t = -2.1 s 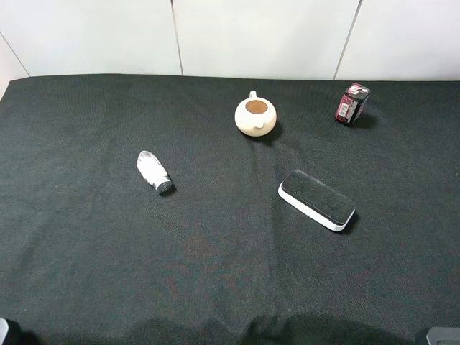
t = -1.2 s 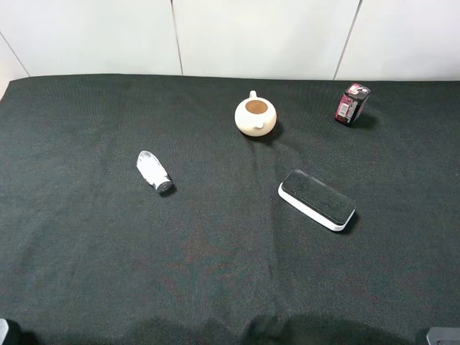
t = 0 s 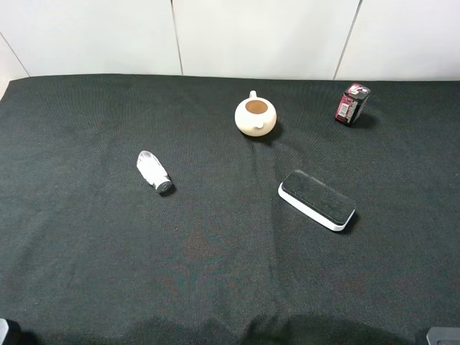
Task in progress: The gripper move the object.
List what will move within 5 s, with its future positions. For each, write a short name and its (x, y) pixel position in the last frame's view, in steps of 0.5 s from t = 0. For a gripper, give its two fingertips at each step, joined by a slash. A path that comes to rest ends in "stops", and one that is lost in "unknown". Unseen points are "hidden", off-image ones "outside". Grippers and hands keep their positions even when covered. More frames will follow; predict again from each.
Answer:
black robot gripper: outside outside outside (27, 128)/(38, 119) (72, 138)/(79, 128) (108, 154)/(119, 142) (129, 155)/(147, 140) (139, 164)/(165, 145) (133, 174)/(165, 152) (135, 181)/(169, 159) (140, 181)/(171, 162)

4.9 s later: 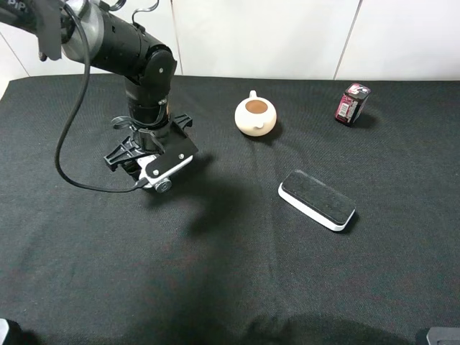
black robot gripper: (139, 181)/(171, 162) (142, 183)/(173, 164) (143, 183)/(174, 164) (153, 185)/(178, 162) (154, 185)/(179, 162) (154, 186)/(179, 162) (151, 188)/(177, 164) (151, 188)/(177, 165) (152, 188)/(176, 165) (155, 185)/(172, 170) (160, 185)/(171, 170)

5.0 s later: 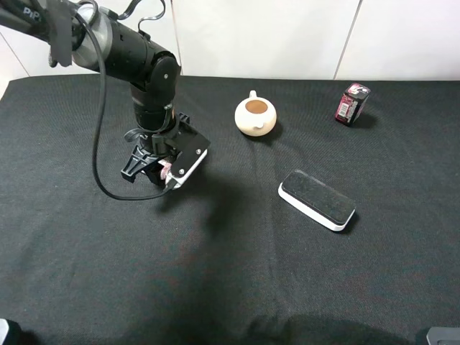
small clear bottle with white contents and silver cap: (162, 168) (158, 165) (163, 154) (161, 149) (156, 135) (153, 135) (159, 109) (164, 85) (172, 88) (174, 93) (191, 103)
black robot gripper: (160, 185)/(171, 170) (159, 181)/(163, 164) (169, 165)/(165, 150) (174, 159)/(164, 145) (171, 145)/(156, 132) (167, 144)/(152, 131) (173, 118)/(155, 106) (179, 92)/(158, 82) (186, 96)/(166, 86) (187, 101)/(168, 92) (203, 110)/(184, 103)

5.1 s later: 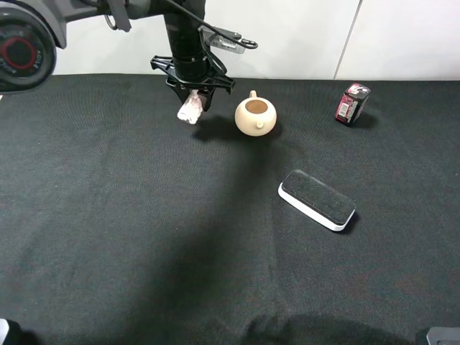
small clear bottle with white contents and silver cap: (193, 105) (205, 109) (208, 111) (208, 113) stops
black robot gripper: (206, 111)/(187, 104) (217, 114)/(198, 109) (219, 115)/(201, 109) (220, 116)/(201, 111) (220, 117)/(201, 111) (222, 117)/(198, 110) (224, 117)/(196, 109) (224, 118)/(195, 110) (220, 101)/(188, 91) (216, 68)/(179, 56) (191, 42)/(148, 25)

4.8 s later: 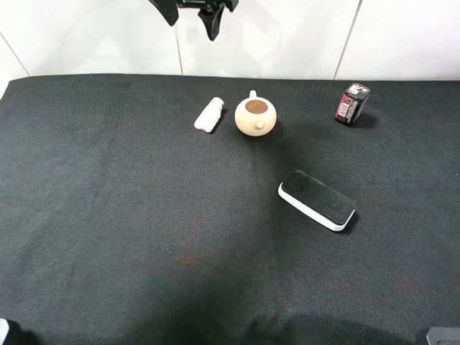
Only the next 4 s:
black robot gripper: (212, 40)/(172, 25) (145, 46)/(98, 23) (87, 56)/(33, 29) outside outside outside outside outside outside

